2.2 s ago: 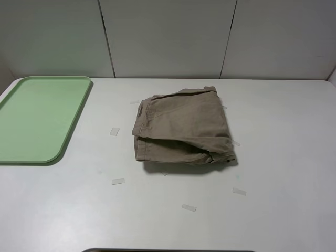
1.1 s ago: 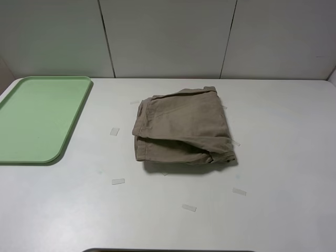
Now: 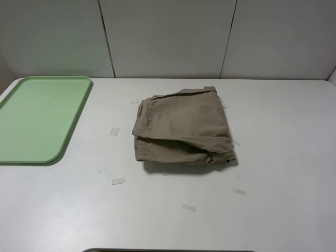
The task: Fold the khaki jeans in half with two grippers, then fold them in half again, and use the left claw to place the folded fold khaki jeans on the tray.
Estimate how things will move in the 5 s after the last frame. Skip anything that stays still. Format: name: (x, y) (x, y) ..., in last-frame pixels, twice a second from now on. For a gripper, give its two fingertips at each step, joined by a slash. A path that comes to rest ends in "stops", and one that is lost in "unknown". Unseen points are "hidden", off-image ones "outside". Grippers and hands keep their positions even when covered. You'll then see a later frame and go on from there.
folded khaki jeans: (184, 128) (184, 128) (184, 128) (184, 128) (184, 128) (184, 128) (184, 128) (184, 128) (191, 128) (196, 129) (196, 131)
left gripper: outside outside outside outside (104, 110)/(71, 120) (138, 97)/(112, 109) (149, 110)/(125, 122) (160, 114)/(137, 127) (170, 119)/(154, 128) (169, 122)/(161, 127) (164, 124)/(159, 127)

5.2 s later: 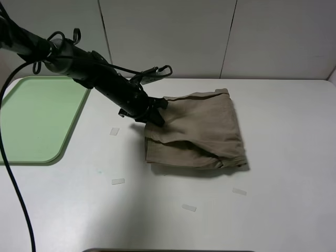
folded khaki jeans: (196, 131) (154, 124) (121, 118) (89, 113) (56, 111) (39, 107) (27, 114) (26, 113) (25, 117) stops
left gripper: (163, 124)/(159, 127) (128, 104)/(125, 105) (97, 95)/(94, 95) (65, 90)/(62, 91) (29, 91)/(26, 91) (13, 91)/(10, 92) outside outside (19, 100)/(0, 102) (11, 50)/(0, 53) outside

